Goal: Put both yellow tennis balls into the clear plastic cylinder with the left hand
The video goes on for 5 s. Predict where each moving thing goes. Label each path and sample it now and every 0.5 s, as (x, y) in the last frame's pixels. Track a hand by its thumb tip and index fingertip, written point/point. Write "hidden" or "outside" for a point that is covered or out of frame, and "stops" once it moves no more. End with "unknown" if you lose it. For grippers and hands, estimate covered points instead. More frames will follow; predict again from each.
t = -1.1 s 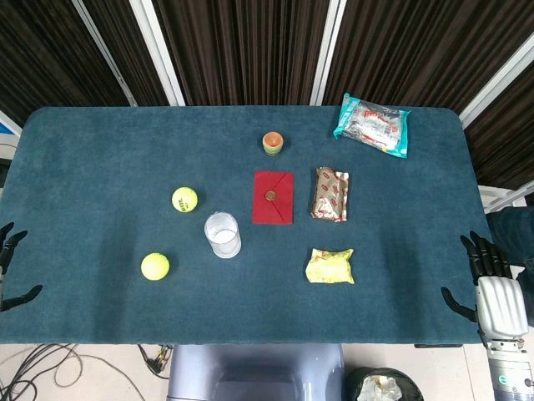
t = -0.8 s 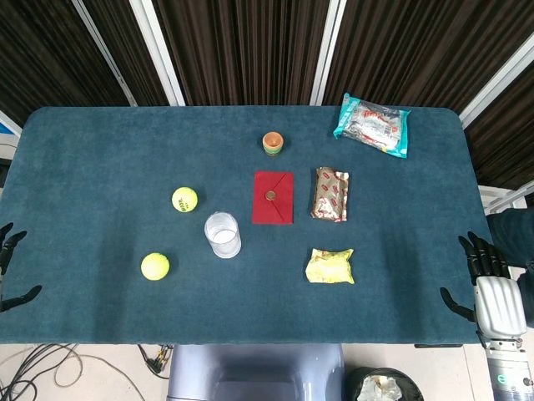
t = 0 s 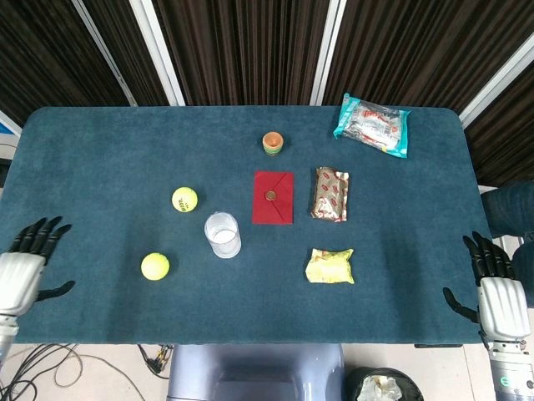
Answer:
yellow tennis ball: (155, 267) (155, 267) (155, 267) (155, 267) (154, 267) (156, 250) (181, 216) (215, 216) (222, 227) (223, 238) (221, 240)
left robot hand: (74, 282)/(71, 226) (119, 285)/(130, 232) (154, 292)/(174, 244) (153, 289)/(171, 249) (154, 284)/(167, 254) (157, 267)/(169, 238) (182, 234)/(195, 204) (215, 233)/(231, 202) (219, 242)/(239, 210) (212, 244)/(233, 207) (194, 233)/(207, 192)
right robot hand: (445, 289)/(464, 236) (450, 287)/(472, 235) (456, 285)/(479, 233) (456, 285)/(479, 234) (457, 285)/(481, 234) (458, 284)/(483, 233) (455, 285)/(480, 234) (457, 283)/(482, 233) (460, 283)/(487, 232) (459, 283)/(486, 233) (457, 284)/(483, 234)

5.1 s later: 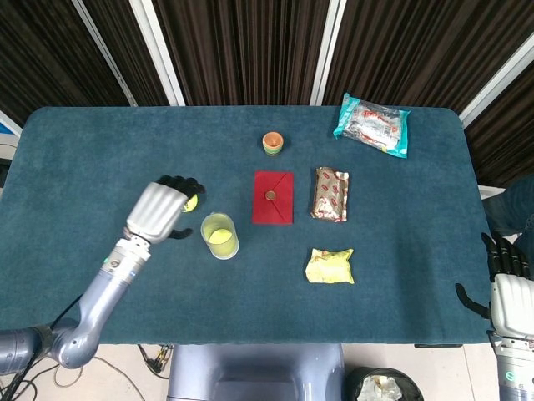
yellow tennis ball with black logo: (184, 200) (184, 200) (184, 200) (184, 200) (183, 201) (180, 194) (184, 186) (198, 190) (216, 214) (220, 228) (220, 232)
left robot hand: (191, 231)/(204, 190) (155, 217)/(165, 178) (168, 214)/(179, 176) (179, 216)/(192, 179) (186, 217)/(198, 187) (186, 208)/(195, 183) (192, 200)/(199, 176) (206, 204)/(214, 182) (223, 229)/(234, 206) (227, 241)/(239, 218) (221, 243)/(238, 214)
right robot hand: (457, 284)/(482, 234) (459, 283)/(485, 234) (460, 281)/(486, 232) (463, 279)/(488, 231) (464, 279)/(489, 231) (464, 279)/(490, 231) (464, 279)/(489, 231) (464, 280)/(490, 231) (467, 279)/(496, 231) stops

